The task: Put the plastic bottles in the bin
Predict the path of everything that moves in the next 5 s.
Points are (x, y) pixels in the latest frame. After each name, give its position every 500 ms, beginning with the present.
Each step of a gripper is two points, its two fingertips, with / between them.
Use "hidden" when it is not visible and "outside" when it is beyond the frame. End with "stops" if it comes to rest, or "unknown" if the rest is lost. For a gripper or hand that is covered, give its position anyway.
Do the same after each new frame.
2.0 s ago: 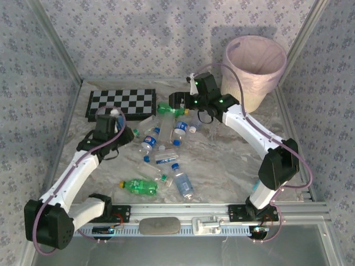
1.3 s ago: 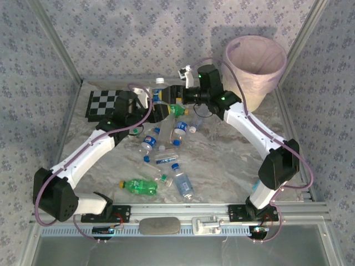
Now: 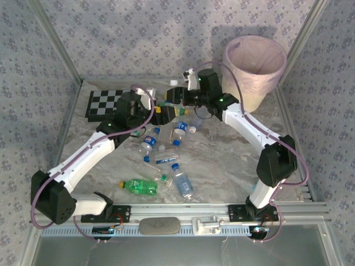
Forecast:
blue-label water bottle with white cap: (173, 100) (209, 73) (254, 48) (257, 54) hidden hidden hidden hidden hidden hidden hidden
robot's left gripper: (161, 106)/(175, 107) (133, 112)/(150, 104) (134, 118)/(150, 109) (137, 120)/(153, 112) (136, 122)/(152, 114) (128, 121)/(145, 112) (124, 121)/(140, 111) stops
robot's right gripper: (165, 92)/(174, 93) (203, 62)/(214, 63) (251, 32)/(265, 38) (259, 36)/(272, 43) (250, 44)/(267, 52) (238, 43)/(259, 51) (197, 93)/(216, 97) (190, 104)/(208, 109) (193, 109)/(211, 114) (194, 111)/(207, 115) (197, 112)/(205, 114)

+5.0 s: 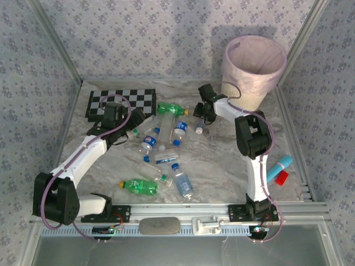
bluish clear bottle with white cap: (203, 116) (209, 103) (235, 71) (264, 54) (257, 59) (249, 64) (244, 68) stops
pale-blue-label bottle with blue cap: (183, 182) (183, 182) (183, 182) (183, 182) (183, 182) (183, 182) (183, 182) (183, 182) (183, 182) (183, 182) (186, 163)
robot's left gripper: (125, 123)/(140, 113) (124, 123)/(139, 112) (128, 124)/(142, 114) (131, 123)/(146, 113) (131, 122)/(146, 112) (131, 126)/(147, 116) (127, 123)/(143, 114) (126, 133)/(143, 125) (123, 139)/(140, 131) (125, 141)/(142, 133) (125, 145)/(141, 136)
robot's right gripper: (197, 112)/(205, 114) (200, 96)/(208, 98) (234, 62)/(242, 66) (262, 42)/(269, 48) (255, 42)/(263, 50) (253, 38)/(267, 53) (230, 67)/(249, 76) (193, 126)/(212, 128) (172, 167)/(190, 159) (172, 185)/(187, 174) (174, 183)/(183, 177)

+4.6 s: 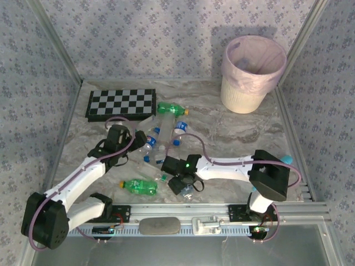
pale-blue-label bottle with blue cap: (183, 182) (187, 157) (191, 131) (205, 109) (223, 82) (241, 56) (244, 58) (247, 65) (248, 70) stops
robot's left gripper: (125, 142)/(142, 134) (125, 146)/(141, 137) (128, 146)/(144, 137) (136, 141)/(153, 134) (140, 143)/(156, 136) (135, 143)/(151, 137) (131, 146)/(148, 139) (129, 153)/(145, 144) (125, 174)/(138, 163) (127, 188)/(140, 175) (131, 186)/(140, 173)
robot's right gripper: (174, 186)/(187, 176) (175, 182)/(184, 176) (182, 142)/(190, 140) (215, 78)/(224, 79) (245, 40)/(254, 42) (240, 44)/(252, 47) (236, 44)/(254, 48) (203, 69)/(225, 67) (184, 118)/(205, 112) (187, 122)/(208, 118) (185, 125)/(206, 120)

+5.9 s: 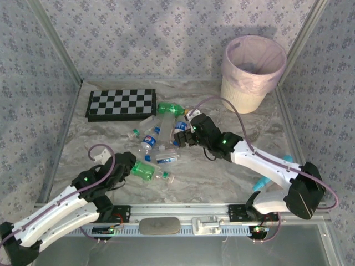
green bottle with yellow cap: (136, 168) (147, 151) (155, 141) (162, 137) (179, 120) (244, 57) (252, 47) (250, 68) hidden (250, 72) (250, 72)
robot's left gripper: (125, 162)/(131, 154) (131, 141)/(138, 133) (146, 131)/(152, 125) (148, 132)/(156, 125) (125, 130)/(137, 118) (122, 148)/(134, 136) (120, 150)/(132, 137) (118, 151)/(130, 138) (116, 150)/(127, 137) (116, 149)/(128, 135) (109, 151)/(119, 137)
robot's right gripper: (176, 132)/(195, 124) (158, 148)/(170, 137) (155, 154)/(166, 143) (157, 151)/(163, 145) (182, 127)/(191, 123) (238, 62)/(251, 63) (245, 49)/(256, 53) (242, 51)/(259, 58) (224, 65)/(243, 66) (171, 139)/(186, 129) (137, 165)/(151, 151)

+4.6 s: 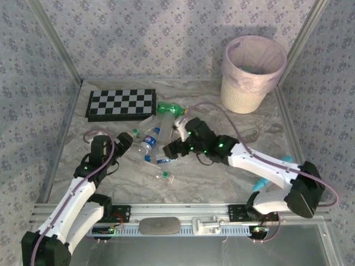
clear bottle with green neck band: (155, 172) (155, 172) (155, 172) (155, 172) (157, 167) (170, 137) (182, 107) (240, 60) (250, 40) (248, 58) (251, 69)
robot's left gripper: (115, 148)/(127, 135) (107, 152)/(117, 137) (104, 153)/(113, 137) (105, 153)/(114, 137) (105, 153)/(114, 137) (105, 153)/(115, 137) (111, 152)/(122, 138) (127, 144)/(144, 137) (134, 145)/(151, 141) stops
robot's right gripper: (163, 145)/(178, 135) (135, 166)/(149, 152) (142, 178)/(152, 161) (145, 180)/(153, 165) (146, 177)/(151, 167) (143, 166)/(149, 157) (171, 104)/(180, 100) (232, 52)/(244, 52) (251, 26)/(262, 29) (243, 56)/(253, 59) (243, 43)/(263, 49)

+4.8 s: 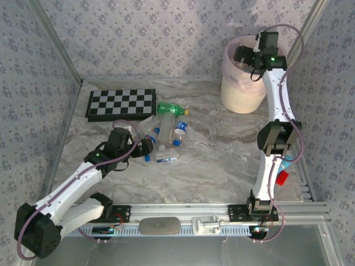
clear blue-capped bottle with narrow label: (163, 156) (163, 156) (163, 156) (163, 156) (163, 156) (164, 158) (166, 160) (168, 160) (171, 153) (174, 146) (175, 144)
robot's left gripper: (131, 145)/(149, 141) (136, 141)/(154, 139) (147, 136)/(165, 137) (159, 138)/(178, 142) (159, 142)/(178, 148) (161, 155)/(179, 160) (160, 157)/(175, 161) (165, 156)/(174, 159) (170, 139)/(179, 143) (172, 138)/(180, 142) (168, 137)/(182, 143)
robot's right gripper: (240, 50)/(259, 56) (234, 47)/(256, 52) (205, 109)/(225, 109) (207, 134)/(224, 140) (209, 132)/(225, 140) (209, 132)/(225, 140) (209, 132)/(225, 140) (206, 133)/(222, 141) (185, 122)/(198, 125) (172, 126)/(181, 127) (171, 128)/(178, 128)

